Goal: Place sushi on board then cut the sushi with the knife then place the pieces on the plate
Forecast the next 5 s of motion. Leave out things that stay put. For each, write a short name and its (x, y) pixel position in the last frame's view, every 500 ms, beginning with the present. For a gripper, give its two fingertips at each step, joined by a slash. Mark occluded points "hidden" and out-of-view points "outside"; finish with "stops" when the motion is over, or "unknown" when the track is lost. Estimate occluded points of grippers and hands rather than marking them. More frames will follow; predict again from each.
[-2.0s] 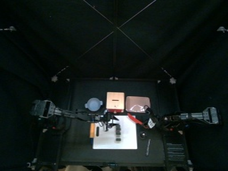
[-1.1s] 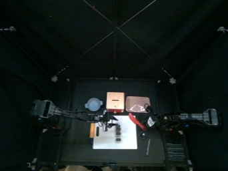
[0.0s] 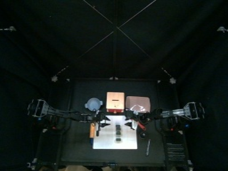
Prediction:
dark green sushi piece: (118, 127) (118, 127) (118, 127) (118, 127) (118, 127) (119, 126) (121, 122) (134, 113) (134, 105) (133, 105) (132, 104)
robot's right gripper: (127, 127)/(128, 120) (122, 129)/(123, 122) (119, 130)/(120, 123) (119, 130)/(120, 123) (119, 130)/(120, 123) (120, 129)/(120, 124) (121, 126)/(122, 121) (132, 116)/(134, 112) (135, 108)/(137, 105) (133, 107)/(135, 103) (131, 107)/(135, 101)

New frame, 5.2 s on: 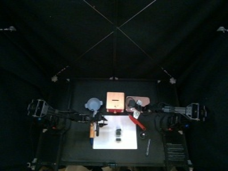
dark green sushi piece: (119, 131) (119, 131) (119, 131) (118, 131) (118, 131) (118, 131) (118, 130) (118, 127) (121, 124) (128, 118) (138, 111)
dark green sushi piece: (118, 134) (118, 134) (118, 134) (118, 134) (118, 134) (118, 134) (117, 133) (118, 130) (121, 127) (128, 121) (137, 114)
robot's right gripper: (130, 115)/(132, 108) (126, 128)/(126, 120) (124, 134)/(124, 126) (123, 135)/(123, 127) (123, 134)/(122, 127) (122, 134)/(122, 128) (122, 132)/(122, 127) (122, 129)/(122, 123) (123, 127)/(124, 122) (130, 121)/(131, 115) (139, 111)/(141, 107)

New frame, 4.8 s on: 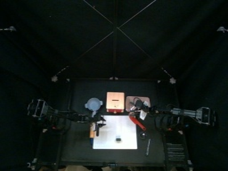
dark green sushi piece: (137, 114) (139, 107) (138, 105) stops
dark green sushi piece: (136, 116) (137, 110) (137, 108) stops
dark green sushi piece: (118, 140) (118, 140) (118, 140) (118, 140) (118, 140) (118, 140) (118, 140) (118, 140) (122, 134) (128, 127) (134, 119)
robot's right gripper: (136, 115)/(137, 110) (141, 109)/(144, 105) (141, 108)/(144, 104) (140, 106)/(145, 100) (134, 121)/(136, 114) (125, 137)/(125, 128) (122, 144)/(121, 135) (121, 145)/(121, 136) (123, 142)/(123, 136) (132, 128)/(133, 123) (142, 114)/(145, 110)

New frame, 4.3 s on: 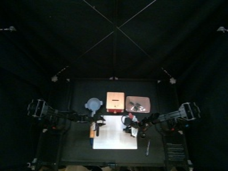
dark green sushi piece: (125, 130) (132, 122) (138, 114) (145, 106) stops
robot's left gripper: (104, 118)/(104, 125) (104, 118)/(104, 125) (104, 118)/(104, 125) (104, 118)/(104, 125) (104, 118)/(104, 125) (104, 117)/(103, 124) (101, 118)/(100, 125) (98, 120)/(97, 127) stops
robot's right gripper: (127, 134)/(128, 129) (139, 118)/(141, 114) (145, 110)/(147, 107) (145, 109)/(149, 106) (143, 109)/(148, 104) (136, 119)/(137, 112) (128, 131)/(128, 123) (125, 131)/(125, 123) (125, 131)/(125, 123) (125, 129)/(125, 121) (125, 128)/(124, 120)

